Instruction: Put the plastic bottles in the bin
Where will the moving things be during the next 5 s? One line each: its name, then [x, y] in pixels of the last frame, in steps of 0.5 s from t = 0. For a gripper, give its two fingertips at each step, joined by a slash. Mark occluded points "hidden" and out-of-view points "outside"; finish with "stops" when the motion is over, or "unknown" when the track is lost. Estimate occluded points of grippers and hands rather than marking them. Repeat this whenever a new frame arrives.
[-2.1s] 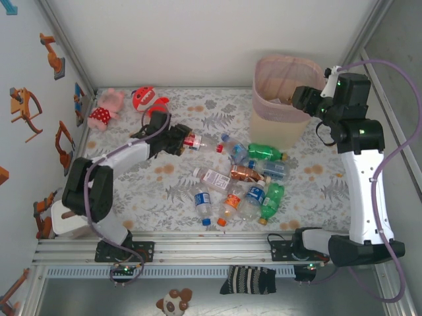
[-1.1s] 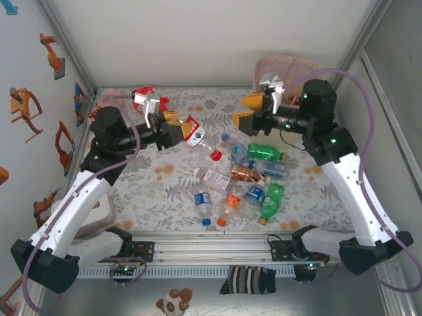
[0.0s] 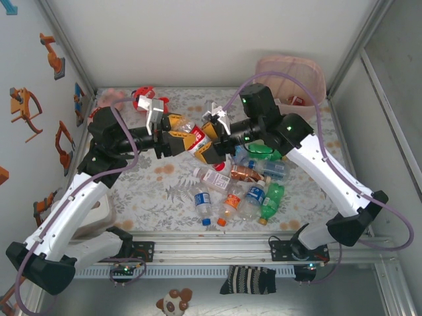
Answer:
clear bottle with red label and red cap: [198, 140] [200, 138] [224, 112] [269, 75] [289, 77] hidden hidden [280, 100] stops
robot's left gripper: [192, 125]/[194, 138] [190, 122]/[193, 139] [168, 115]/[180, 134] [164, 114]/[178, 131] [164, 115]/[178, 131] [162, 118]/[176, 135] [160, 120]/[175, 136] [163, 122]/[178, 135] [174, 129]/[188, 136] [180, 155]/[194, 154] [188, 190]/[205, 187]
robot's right gripper: [196, 155]/[197, 140] [196, 153]/[197, 141] [215, 119]/[221, 110] [264, 71]/[276, 70] [283, 81]/[294, 84] [275, 100]/[286, 103] [270, 107]/[285, 112] [274, 97]/[290, 102] [283, 85]/[300, 90] [293, 95]/[311, 100] [292, 110]/[311, 115]

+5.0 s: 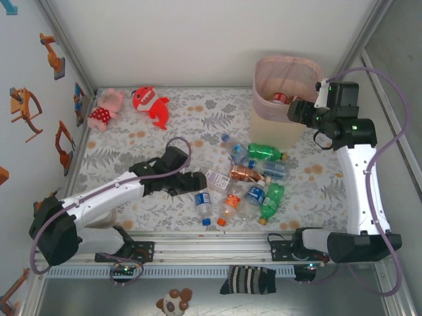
clear bottle with blue label and blue cap: [202, 203] [202, 203] [199, 198] [195, 194] [191, 177] [201, 146] [208, 137] [211, 135] [212, 133] [216, 128] [233, 107]
robot's left gripper: [188, 188]/[204, 185] [194, 208]/[212, 205] [199, 214]/[214, 211] [197, 213]/[209, 210] [187, 190]/[199, 188] [196, 156]/[206, 161] [210, 144]/[215, 155] [213, 141]/[217, 155] [215, 139]/[218, 152] [215, 138]/[219, 152] [213, 135]/[218, 152]
robot's right gripper: [292, 109]/[311, 114] [288, 112]/[306, 116] [286, 113]/[304, 117] [286, 113]/[304, 117] [282, 116]/[296, 119] [247, 108]/[259, 107] [226, 106]/[234, 93] [212, 127]/[214, 106] [210, 130]/[212, 111] [208, 126]/[210, 110] [206, 123]/[209, 110]

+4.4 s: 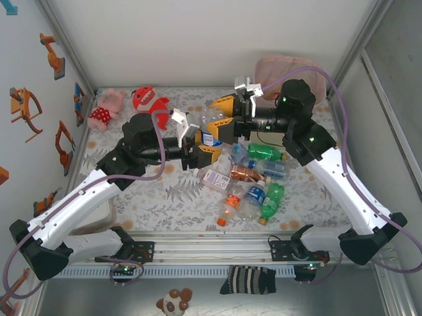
clear bottle with blue label and blue cap: [212, 132] [229, 111] [246, 90] [277, 73] [297, 84] [295, 97] hidden hidden [289, 103] stops
robot's left gripper: [216, 139]/[219, 152] [214, 136]/[219, 152] [198, 130]/[208, 150] [194, 131]/[205, 150] [193, 134]/[204, 152] [193, 134]/[204, 152] [195, 134]/[206, 152] [197, 134]/[209, 149] [193, 136]/[209, 141] [184, 155]/[197, 149] [183, 172]/[192, 161]
robot's right gripper: [208, 126]/[210, 110] [206, 124]/[209, 111] [219, 101]/[227, 90] [274, 52]/[288, 51] [293, 70]/[307, 71] [288, 96]/[301, 97] [284, 103]/[301, 105] [289, 91]/[308, 93] [297, 78]/[317, 81] [297, 87]/[317, 91] [296, 95]/[316, 99]

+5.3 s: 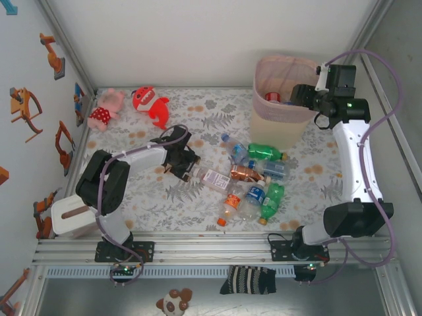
clear bottle with white label and white cap: [215, 180] [215, 180] [212, 178] [209, 176] [193, 166] [190, 144] [199, 150] [208, 157] [209, 159] [209, 160] [213, 150]
robot's left gripper: [191, 176]/[198, 165] [195, 176]/[200, 166] [195, 175]/[200, 168] [188, 171]/[192, 164] [174, 154]/[179, 148] [171, 125]/[177, 122] [190, 121]/[193, 126] [195, 132]/[194, 142] [197, 134]/[196, 145] [197, 136]/[196, 147] [192, 129]/[193, 148]
robot's right gripper: [296, 94]/[317, 98] [297, 93]/[318, 98] [298, 93]/[319, 97] [299, 93]/[320, 97] [295, 90]/[315, 94] [270, 91]/[285, 88] [238, 120]/[243, 104] [219, 152]/[215, 127] [213, 166]/[208, 144] [211, 166]/[208, 149] [210, 163]/[208, 147]

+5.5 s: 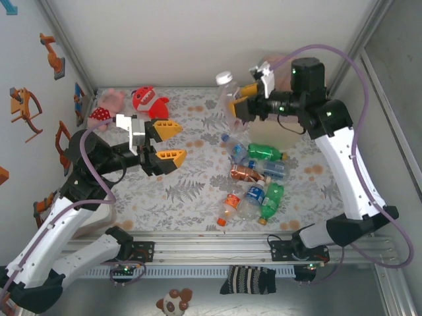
clear bottle with white label and white cap: [232, 103] [270, 65] [280, 72] [282, 79] [282, 83] [282, 88] [283, 88] stops
robot's left gripper: [181, 129]/[185, 152] [181, 132]/[186, 154] [176, 137]/[181, 159] [174, 139]/[180, 161] [173, 138]/[180, 160] [176, 137]/[183, 157] [183, 133]/[191, 149] [185, 131]/[194, 146] [187, 130]/[196, 144] [189, 129]/[198, 142] [200, 143]/[210, 151]
robot's right gripper: [229, 105]/[238, 96] [267, 59]/[278, 65] [288, 64]/[291, 79] [289, 74]/[287, 89] [289, 76]/[286, 93] [296, 67]/[291, 88] [300, 56]/[298, 75] [281, 49]/[281, 63] [276, 64]/[275, 75] [282, 59]/[282, 70] [303, 48]/[304, 60]

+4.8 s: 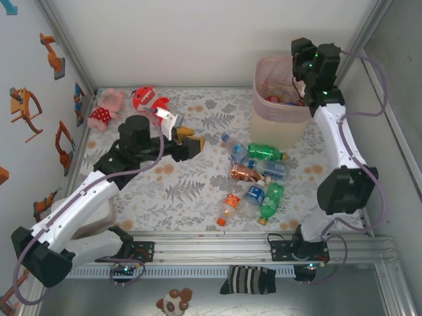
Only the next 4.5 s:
clear bottle with orange label and orange cap: [231, 203] [231, 203] [231, 203] [230, 202] [229, 202] [227, 199] [219, 165] [216, 135] [224, 126] [223, 125]
robot's left gripper: [194, 132]/[204, 141] [208, 164]/[219, 172] [216, 205]/[226, 215] [214, 222]/[225, 231] [217, 223]/[224, 229] [215, 219]/[220, 224] [206, 191]/[211, 194] [211, 157]/[215, 161] [223, 150]/[224, 156] [222, 147]/[224, 153]
robot's right gripper: [295, 43]/[295, 54] [307, 66]/[311, 78] [307, 88]/[312, 99] [308, 97]/[313, 107] [307, 99]/[312, 109] [307, 99]/[311, 109] [295, 97]/[301, 104] [277, 85]/[285, 85] [242, 94]/[248, 84] [220, 109]/[227, 100]

